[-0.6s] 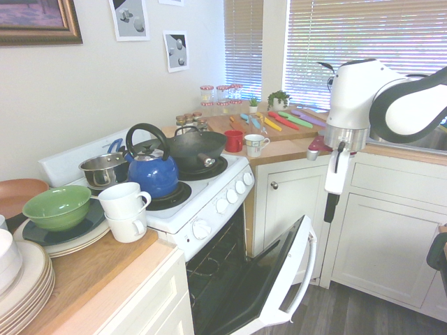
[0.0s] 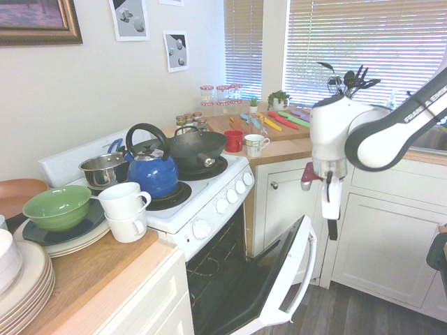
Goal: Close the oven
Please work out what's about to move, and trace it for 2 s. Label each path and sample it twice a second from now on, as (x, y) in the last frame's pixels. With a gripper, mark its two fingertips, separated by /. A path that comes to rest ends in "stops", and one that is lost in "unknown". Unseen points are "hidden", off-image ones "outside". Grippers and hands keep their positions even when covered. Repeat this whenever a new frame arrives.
robot gripper: (333, 239)/(334, 228) (324, 276)/(333, 258) (310, 289)/(320, 271) (297, 298)/(308, 279) (280, 304)/(294, 285)

